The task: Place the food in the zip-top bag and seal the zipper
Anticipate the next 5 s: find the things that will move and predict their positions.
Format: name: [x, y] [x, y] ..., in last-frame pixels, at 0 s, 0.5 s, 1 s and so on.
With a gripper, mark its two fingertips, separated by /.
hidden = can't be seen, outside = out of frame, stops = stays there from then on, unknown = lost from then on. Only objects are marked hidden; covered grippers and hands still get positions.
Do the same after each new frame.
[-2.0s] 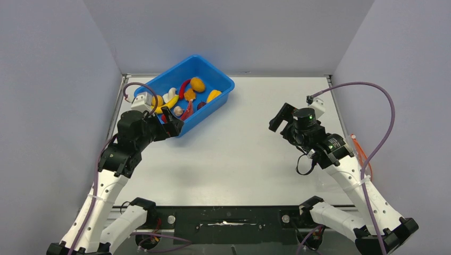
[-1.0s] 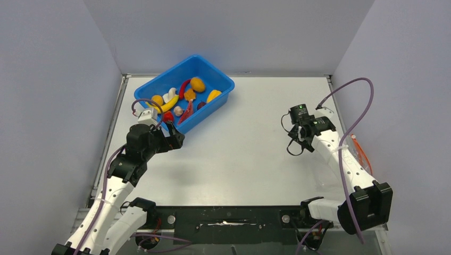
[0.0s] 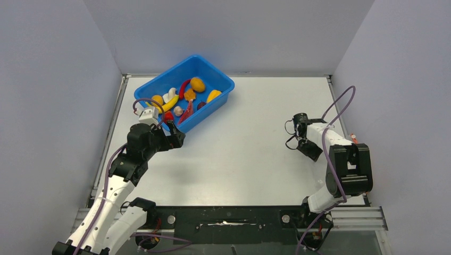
clear zip-top bag with orange zipper: [340, 163] [334, 158] [316, 145] [269, 129] [220, 147] [222, 156] [223, 156] [227, 157] [232, 156] stops
robot's left gripper: [164, 136]/[184, 134] [164, 136]/[184, 134] [168, 137]/[187, 136] [176, 138]/[191, 139] [181, 133]/[194, 131] [182, 143]/[195, 139] [193, 154]/[202, 150] [208, 160]/[215, 157] [196, 151]/[207, 148] [156, 140]/[170, 134] [136, 145]/[150, 138]
robot's right gripper: [308, 155]/[316, 161] [311, 157]/[312, 158] [293, 148]/[294, 149] [261, 145]/[263, 145] [230, 166]/[232, 163] [242, 167]/[248, 160] [254, 150]/[266, 146] [250, 143]/[263, 143] [231, 143]/[243, 145] [204, 143]/[216, 144] [200, 147]/[212, 147]

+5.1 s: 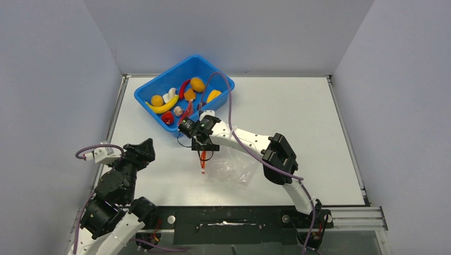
clear zip-top bag with orange zipper: [231, 157] [238, 158] [244, 156] [235, 147] [225, 144] [222, 144] [220, 144] [216, 142] [217, 140] [227, 139] [250, 137]
robot's left gripper: [136, 145]/[150, 138] [137, 145]/[150, 139] [153, 145]/[165, 140] [179, 145]/[188, 142] [196, 143]/[205, 139] [203, 140]/[205, 139] [204, 138]/[205, 138] [201, 134]/[202, 133] [196, 131]/[196, 131] [196, 131]/[203, 130] [183, 127]/[197, 125]
robot's right gripper: [201, 148]/[214, 148] [215, 147]/[218, 147] [222, 143]/[223, 143] [222, 138]/[224, 137] [219, 142]/[220, 142] [221, 142]/[223, 142] [218, 138]/[227, 137] [227, 136]/[230, 136] [237, 134]/[239, 134] [233, 137]/[235, 137] [260, 130]/[262, 130]

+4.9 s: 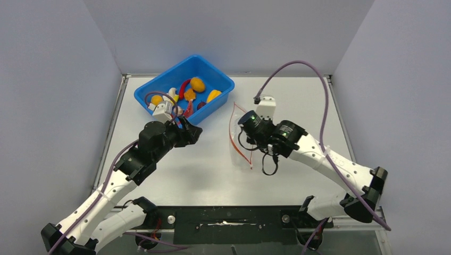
clear zip-top bag with orange zipper: [246, 137] [260, 137] [251, 144] [251, 142] [248, 141] [247, 140] [246, 139] [246, 139] [244, 139] [240, 139] [233, 139]
yellow banana: [163, 106] [163, 106] [163, 106] [163, 106] [164, 106] [165, 106] [166, 107] [166, 108] [167, 106] [167, 99] [175, 95]
robot's left gripper: [188, 130]/[201, 129] [171, 116]/[187, 113] [163, 101]/[182, 99] [162, 98]/[175, 98] [166, 99]/[176, 100] [168, 101]/[177, 103] [171, 101]/[177, 102] [170, 102]/[177, 104] [174, 102]/[178, 103] [169, 88]/[174, 88] [174, 84]/[179, 84]
robot's right gripper: [252, 133]/[254, 133] [255, 131]/[257, 131] [245, 139]/[247, 139] [247, 137]/[248, 137] [242, 135]/[244, 135] [239, 134]/[240, 134] [236, 133]/[238, 133] [237, 132]/[238, 132] [235, 131]/[237, 131] [233, 133]/[234, 133] [227, 132]/[229, 132]

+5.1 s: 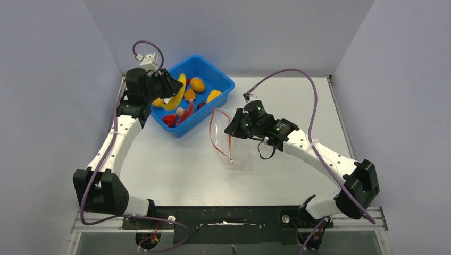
clear zip-top bag with orange zipper: [232, 139] [221, 139] [210, 138] [208, 138] [208, 138] [209, 137] [211, 138] [212, 137] [213, 136] [215, 134] [228, 132]
yellow banana: [176, 94] [187, 97] [195, 99] [197, 101] [201, 111] [206, 123] [213, 137] [217, 146] [215, 145] [217, 144] [231, 142]
robot's left gripper: [177, 84]/[181, 84] [189, 85]/[191, 84] [191, 89]/[191, 88] [193, 91]/[192, 90] [199, 106]/[200, 104] [201, 113]/[203, 112] [201, 117]/[204, 116] [193, 115]/[199, 114] [195, 125]/[199, 124] [198, 124]/[199, 124] [202, 120]/[205, 120]
robot's right gripper: [225, 131]/[227, 132] [218, 130]/[220, 131] [212, 129]/[213, 129] [211, 129]/[212, 129] [211, 128]/[212, 128] [210, 126]/[211, 127] [211, 125]/[212, 125] [212, 124]/[213, 124] [212, 124]/[214, 125] [236, 123]/[238, 123] [240, 122]/[241, 122]

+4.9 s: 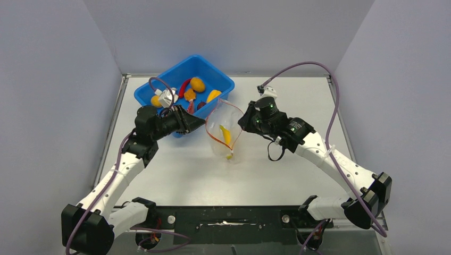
clear zip-top bag with orange zipper: [225, 132] [243, 134] [243, 134] [243, 134] [245, 132] [245, 132] [245, 132] [246, 133] [245, 134] [243, 136] [240, 137]
yellow banana: [227, 141] [253, 147] [251, 146] [249, 144] [251, 143] [252, 143] [252, 143] [252, 143] [252, 144] [251, 146] [248, 149]
round orange fruit: [157, 101] [157, 101] hidden hidden [158, 101] hidden hidden hidden hidden hidden [182, 106]
robot's left gripper: [203, 120]/[205, 120] [194, 120]/[203, 120] [177, 106]/[188, 106] [163, 96]/[174, 96] [150, 95]/[164, 96] [151, 102]/[165, 104] [151, 103]/[162, 104] [154, 102]/[164, 103] [156, 96]/[166, 96] [164, 100]/[174, 100] [177, 110]/[187, 110]
robot's right gripper: [240, 122]/[241, 122] [244, 124]/[245, 124] [245, 128]/[247, 128] [246, 127]/[247, 127] [248, 126]/[249, 126] [248, 125]/[249, 125] [249, 125]/[250, 125] [250, 126]/[251, 126] [248, 129]/[249, 130] [245, 130]/[246, 130] [240, 130]/[241, 130]

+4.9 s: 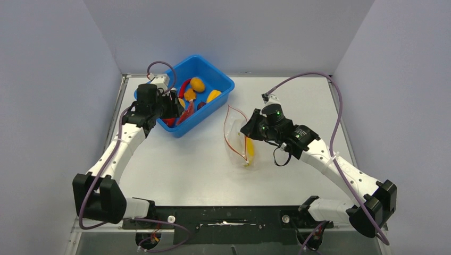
clear zip-top bag with orange zipper: [241, 137] [237, 137] [234, 137] [232, 137] [232, 138] [231, 139] [230, 140] [230, 140] [230, 139] [230, 138] [236, 138]
round orange fruit: [178, 105] [192, 110] [204, 115] [218, 122] [220, 128] [218, 134] [230, 146] [238, 152] [236, 148] [235, 146] [242, 145]
robot's left gripper: [172, 109]/[182, 109] [185, 113]/[193, 114] [201, 118]/[206, 118] [216, 125]/[221, 126] [217, 132]/[223, 132] [213, 140]/[221, 140] [211, 140]/[221, 140] [209, 134]/[221, 135] [201, 129]/[214, 130] [211, 134]/[213, 134] [215, 132]/[216, 132]
robot's right gripper: [242, 130]/[244, 130] [236, 129]/[237, 129] [232, 128]/[233, 129] [229, 128]/[231, 128] [229, 128]/[230, 129] [227, 126]/[228, 127] [226, 127]/[227, 127] [229, 129]/[230, 130] [231, 129]/[232, 129] [231, 130]/[233, 131] [237, 131]/[239, 131]

